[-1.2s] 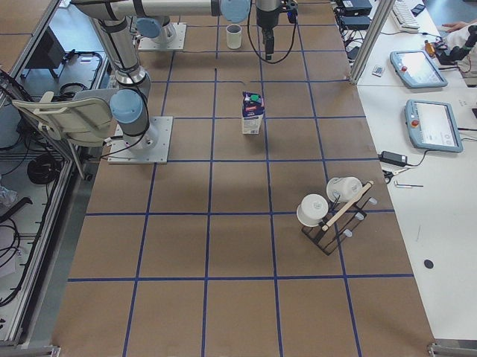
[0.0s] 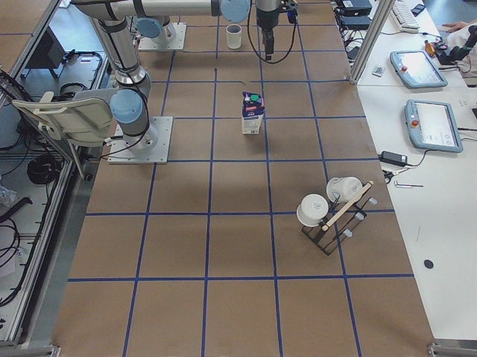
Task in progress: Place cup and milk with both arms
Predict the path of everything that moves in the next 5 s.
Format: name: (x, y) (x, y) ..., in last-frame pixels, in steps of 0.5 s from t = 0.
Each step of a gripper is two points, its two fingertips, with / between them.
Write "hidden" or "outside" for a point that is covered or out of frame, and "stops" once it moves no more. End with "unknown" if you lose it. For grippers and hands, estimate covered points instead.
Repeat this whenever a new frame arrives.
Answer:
blue and white milk carton: (253, 113) (253, 113) (253, 113) (253, 113) (253, 113) (253, 113) (253, 113) (253, 113) (253, 112) (256, 105) (259, 98)
white cup: (234, 36) (234, 36) (234, 36) hidden hidden hidden hidden hidden hidden hidden (233, 72)
right gripper: (268, 60)/(268, 57) (268, 61)/(268, 57) (268, 61)/(268, 57) (265, 70)/(265, 66) (262, 84)/(261, 78) (258, 97)/(257, 91) (256, 101)/(255, 95) (255, 101)/(254, 96) (254, 100)/(254, 95) (257, 92)/(257, 88) (260, 84)/(260, 80)
left gripper: outside outside outside outside outside (233, 32)/(238, 32) (234, 34)/(239, 34) (235, 37)/(240, 37) (236, 41)/(240, 41) (234, 52)/(238, 52) (231, 64)/(237, 64)

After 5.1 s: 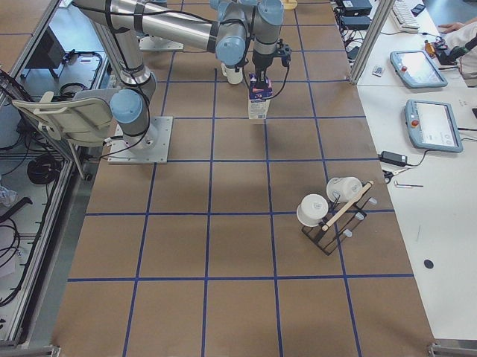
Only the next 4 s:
blue and white milk carton: (259, 97) (254, 88) (246, 77) (240, 73) (240, 74) (239, 75) stops
right gripper: (260, 83)/(260, 79) (255, 73)/(255, 69) (246, 63)/(246, 59) (240, 60)/(240, 56) (239, 61)/(239, 57) (239, 62)/(239, 58) (242, 61)/(242, 57) (246, 60)/(246, 56) (247, 60)/(247, 55)

